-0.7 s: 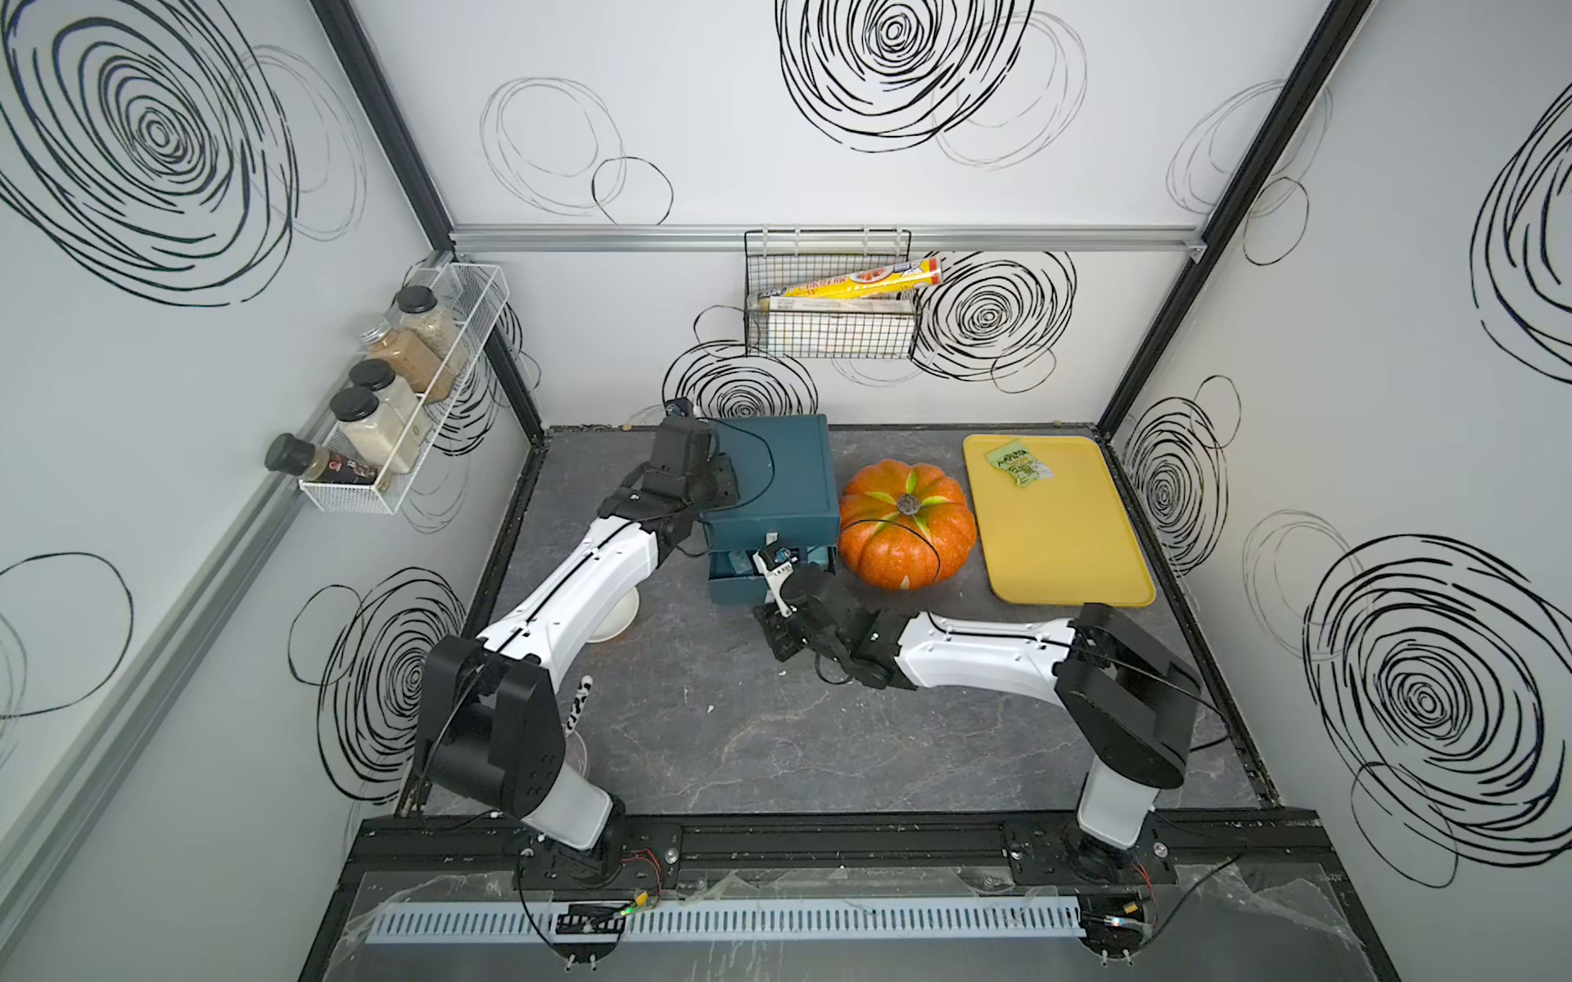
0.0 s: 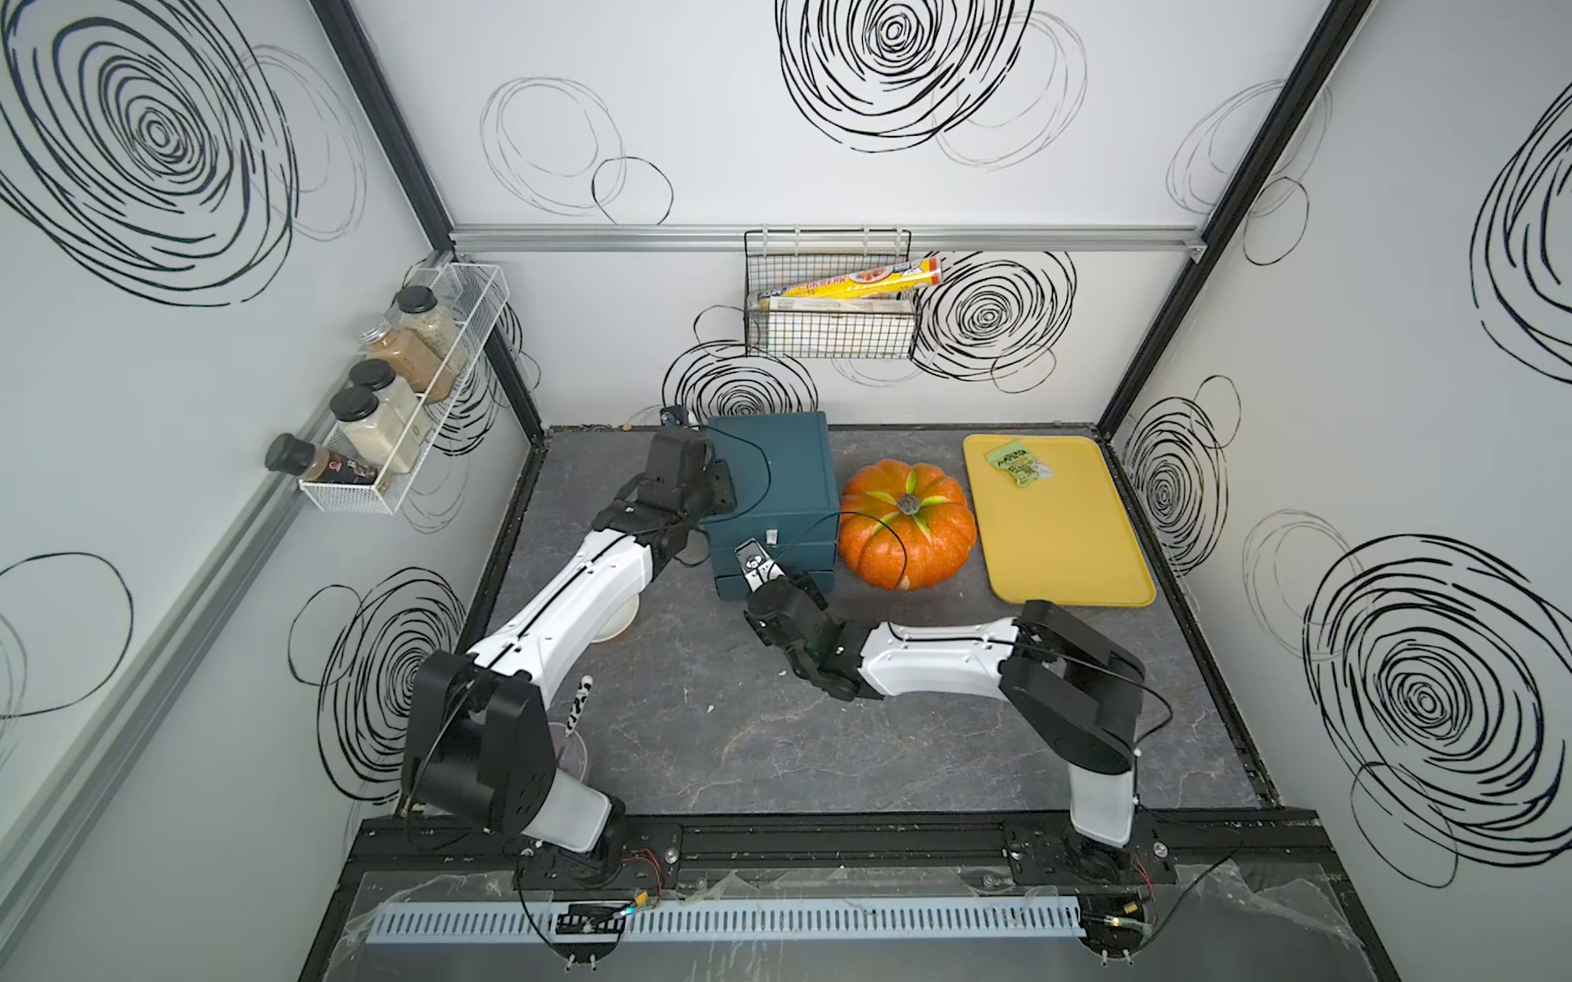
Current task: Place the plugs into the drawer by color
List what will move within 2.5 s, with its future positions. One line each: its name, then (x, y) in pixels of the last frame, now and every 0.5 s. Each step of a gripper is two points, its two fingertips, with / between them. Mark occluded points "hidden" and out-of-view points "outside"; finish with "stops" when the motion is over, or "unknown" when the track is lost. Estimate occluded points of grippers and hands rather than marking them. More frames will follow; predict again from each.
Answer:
robot's left gripper: (700, 480)/(731, 475) (627, 579)/(689, 568) (604, 584)/(667, 575) (585, 572)/(646, 559) stops
robot's right gripper: (758, 578)/(779, 564) (903, 552)/(967, 526) (1021, 578)/(1090, 587) (1038, 574)/(1107, 592) (1027, 563)/(1093, 569) (1030, 554)/(1095, 565)

